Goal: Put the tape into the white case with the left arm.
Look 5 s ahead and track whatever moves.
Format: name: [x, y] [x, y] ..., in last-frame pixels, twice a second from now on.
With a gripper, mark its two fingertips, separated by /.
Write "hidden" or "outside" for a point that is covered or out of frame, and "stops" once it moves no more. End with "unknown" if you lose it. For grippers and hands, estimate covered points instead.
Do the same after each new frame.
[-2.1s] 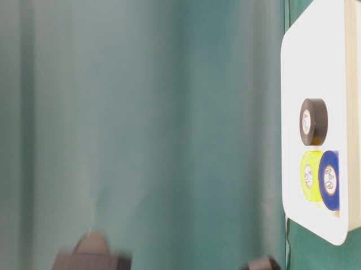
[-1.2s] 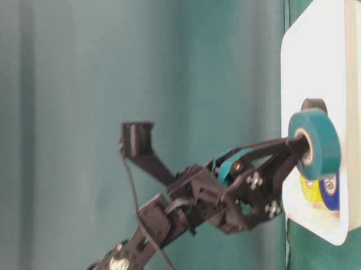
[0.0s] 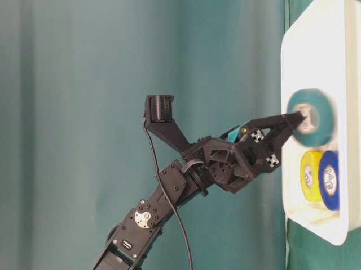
teal tape roll: [311, 118] [324, 111] [332, 107] stops
black gripper: [297, 116]/[306, 117] [280, 154]/[301, 158] [270, 200]/[298, 213] outside outside outside outside outside [327, 243]/[359, 269] [342, 211]/[360, 237] [356, 179]/[360, 206]

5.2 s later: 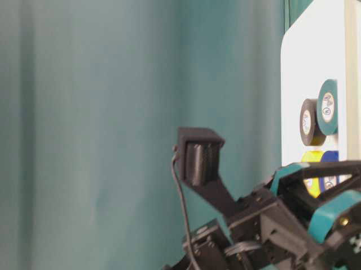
white tape roll: hidden hidden hidden hidden [346, 156] [315, 108] [296, 87] [306, 76] [320, 67] stops
black gripper: [360, 167]/[360, 194] [360, 157]/[360, 178] [360, 161]/[360, 175] [359, 165]/[360, 178] [336, 144]/[344, 155] [301, 104]/[310, 106] [288, 85]/[293, 86] [289, 81]/[298, 82] [291, 86]/[306, 85] [284, 113]/[307, 117] [281, 171]/[311, 187]

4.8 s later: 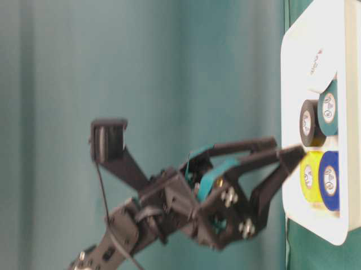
black gripper: [276, 142]/[306, 151] [288, 212]/[319, 238] outside outside outside outside outside [360, 163]/[360, 242] [360, 128]/[360, 193] [360, 118]/[360, 171] [360, 135]/[360, 169]

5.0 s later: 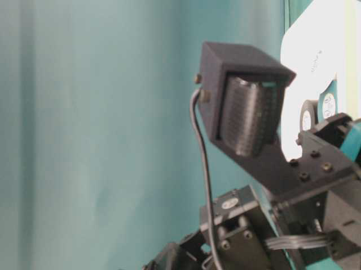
white tape roll: [322, 66] [322, 66] [322, 66] [322, 66] [322, 66] [322, 64] [323, 61] stops
red tape roll: hidden hidden [360, 178] [320, 146] [278, 114] [288, 111] [300, 109] [307, 107] stops
black gripper: [360, 135]/[360, 169] [360, 143]/[360, 174] [351, 157]/[360, 177] [309, 135]/[318, 146] [266, 113]/[274, 115] [263, 122]/[277, 124] [261, 133]/[281, 135] [264, 159]/[289, 165] [281, 217]/[308, 235] outside outside

